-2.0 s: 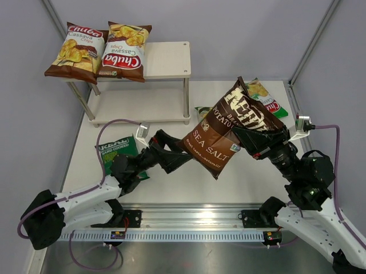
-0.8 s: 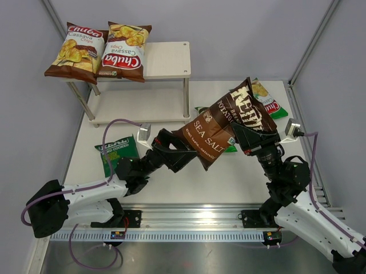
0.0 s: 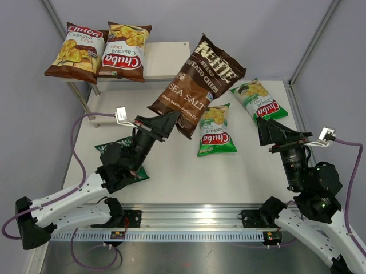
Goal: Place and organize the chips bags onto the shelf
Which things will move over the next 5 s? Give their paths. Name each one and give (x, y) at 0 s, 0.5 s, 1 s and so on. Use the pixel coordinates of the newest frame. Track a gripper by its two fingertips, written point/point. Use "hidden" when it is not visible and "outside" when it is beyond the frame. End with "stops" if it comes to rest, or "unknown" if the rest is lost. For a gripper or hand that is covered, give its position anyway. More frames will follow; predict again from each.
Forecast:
brown Kettle sea salt chips bag: (198, 86) (173, 56) (166, 43) (167, 47) stops
dark green REAL chips bag: (122, 163) (122, 163) (122, 163) (122, 163) (122, 163) (122, 163) (122, 163) (122, 163) (124, 161) (129, 160) (137, 162)
robot's left gripper: (177, 110)/(178, 110) (161, 73)/(163, 71) (163, 60)/(164, 57) (165, 64)/(167, 60) (164, 73)/(171, 58) (156, 78)/(168, 59) (125, 94)/(142, 81) (105, 141)/(124, 129) (102, 168)/(112, 152) (118, 165)/(125, 153) (118, 170)/(128, 156)
robot's right gripper: (258, 116)/(270, 118) (261, 119)/(275, 124) (263, 122)/(277, 127) (262, 123)/(276, 128) (262, 124)/(276, 129) (257, 122)/(272, 126) (218, 130)/(235, 127) (193, 148)/(205, 140) (187, 168)/(193, 156) stops

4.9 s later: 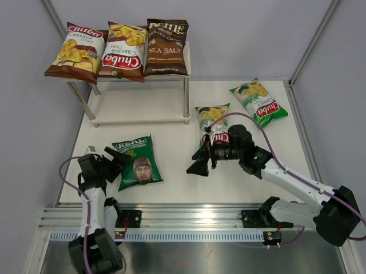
dark green REAL chips bag: (137, 162) (137, 160) (140, 160) (147, 159) (153, 155) (162, 152) (175, 149) (191, 137) (199, 124) (193, 119) (190, 119)
robot's left gripper: (120, 170)/(129, 156) (119, 158)/(128, 146) (130, 153)/(132, 149) (143, 147)/(143, 147) (146, 141)/(146, 141) (158, 140)/(158, 140) (167, 134)/(167, 134) (147, 125)/(152, 133) (159, 133)/(160, 147) (174, 135)/(172, 153) (176, 131)/(176, 142)
robot's right gripper: (187, 171)/(192, 158) (187, 172)/(191, 160) (187, 172)/(191, 159) (180, 160)/(190, 160) (176, 155)/(182, 153) (176, 159)/(181, 154) (183, 156)/(183, 152) (197, 145)/(198, 142) (206, 133)/(206, 131) (202, 128)/(201, 127) (200, 130)/(199, 128)

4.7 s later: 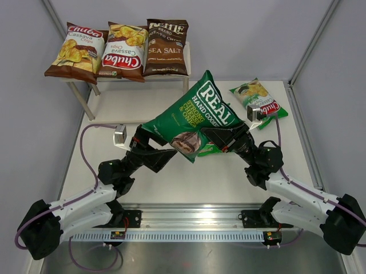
dark green REAL chips bag: (193, 117) (187, 120) (173, 130) (155, 134) (126, 115) (112, 106) (110, 101) (109, 96) stops
robot's left gripper: (177, 132)/(176, 149) (175, 134)/(175, 140) (163, 150)/(165, 153) (149, 146)/(152, 146) (119, 124)/(120, 121) (112, 121)/(111, 118) (108, 114)/(108, 111) (107, 107)/(106, 104) (107, 111)/(105, 102) (100, 120)/(101, 104) (105, 125)/(114, 111)
robot's right gripper: (202, 128)/(201, 126) (201, 131)/(198, 127) (222, 129)/(231, 126) (227, 130)/(240, 129) (233, 131)/(246, 130) (234, 132)/(246, 129) (237, 134)/(247, 130) (236, 134)/(247, 130) (234, 133)/(245, 130) (208, 124)/(226, 125) (234, 114)/(246, 122)

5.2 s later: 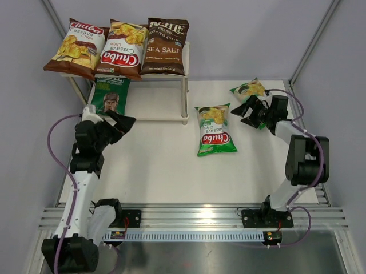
green Chuba cassava chips bag: (214, 130) (214, 130) (212, 131) (209, 133) (212, 130) (209, 122) (213, 113) (213, 112) (212, 109) (209, 113) (195, 125)
robot's left gripper: (122, 129)/(134, 118) (142, 148)/(155, 145) (147, 157)/(159, 156) (148, 158)/(159, 157) (156, 160)/(166, 157) (168, 149)/(175, 145) (180, 137)/(184, 136) (189, 127)/(191, 128) (194, 123)/(197, 124) (194, 127)/(194, 129) (181, 136)/(182, 139)
robot's right gripper: (232, 112)/(241, 120) (225, 114)/(230, 121) (216, 118)/(220, 123) (218, 124)/(219, 128) (225, 120)/(225, 124) (225, 115)/(224, 118) (230, 108)/(228, 110) (229, 109)/(228, 111) (226, 107)/(225, 108) (227, 117)/(228, 117) (236, 133)/(249, 131)

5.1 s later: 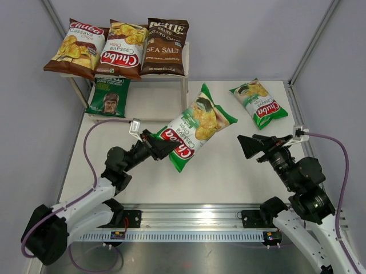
green Chuba cassava chips bag: (193, 127) (157, 131) (138, 113) (136, 98) (138, 99) stops
robot's left gripper: (178, 140)/(180, 142) (145, 144)/(148, 142) (133, 123)/(135, 120) (133, 105)/(133, 101) (132, 110)/(134, 104) (133, 108)/(135, 103) (128, 115)/(133, 103) (114, 118)/(121, 102) (109, 121)/(121, 108) (133, 138)/(149, 134) (136, 143)/(152, 143)
robot's right gripper: (239, 135)/(254, 134) (243, 137)/(260, 138) (241, 135)/(257, 136) (235, 132)/(251, 133) (234, 131)/(251, 132) (231, 131)/(248, 132) (228, 131)/(246, 133) (230, 127)/(247, 133) (260, 118)/(272, 131) (266, 118)/(270, 133) (265, 110)/(265, 119)

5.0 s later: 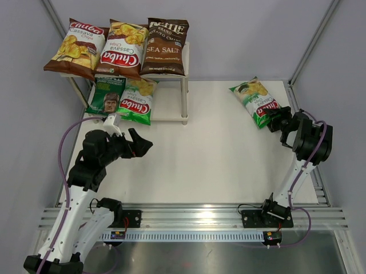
green Chuba cassava chips bag: (259, 102) (253, 106) (238, 115) (220, 127) (209, 138) (206, 143) (205, 141) (184, 139) (149, 126) (130, 107) (136, 95)
robot's left gripper: (136, 143)/(152, 143) (136, 143)/(152, 143) (143, 137)/(157, 137) (156, 130)/(166, 132) (174, 140)/(176, 148) (180, 142)/(176, 152) (183, 140)/(183, 145) (170, 143)/(171, 144) (139, 136)/(140, 134) (124, 117)/(124, 114) (137, 99)/(138, 97)
robot's right gripper: (265, 109)/(266, 119) (261, 112)/(262, 116) (248, 114)/(251, 116) (237, 136)/(239, 135) (230, 147)/(230, 144) (228, 150)/(229, 147) (228, 148)/(228, 145) (228, 146)/(238, 133) (235, 132)/(251, 127) stops

